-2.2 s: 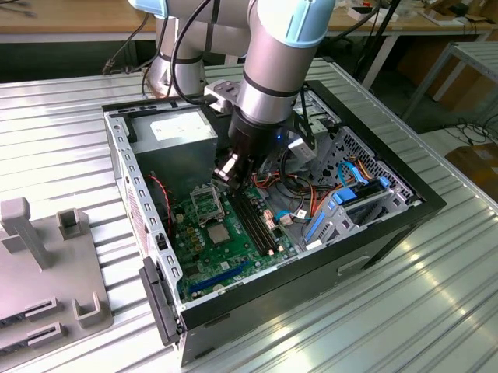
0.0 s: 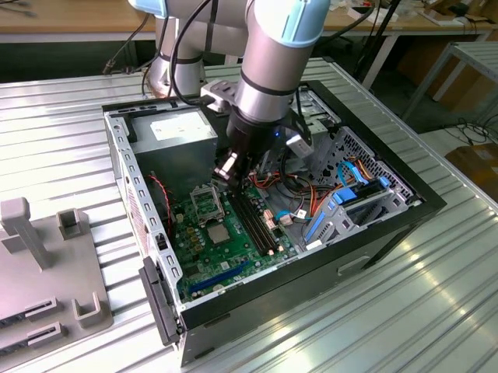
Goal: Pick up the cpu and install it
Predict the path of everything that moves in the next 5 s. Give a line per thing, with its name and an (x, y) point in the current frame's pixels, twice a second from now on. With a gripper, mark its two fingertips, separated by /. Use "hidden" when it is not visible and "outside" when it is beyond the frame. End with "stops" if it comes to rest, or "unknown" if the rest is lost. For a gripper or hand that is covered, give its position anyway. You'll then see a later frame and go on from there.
gripper: (235, 191)/(235, 191) (233, 190)/(233, 190) (230, 187)/(230, 187) (229, 189)/(228, 189) (228, 190)/(228, 191) (227, 191)/(227, 191) (226, 190)/(225, 190) (222, 191)/(222, 191) stops

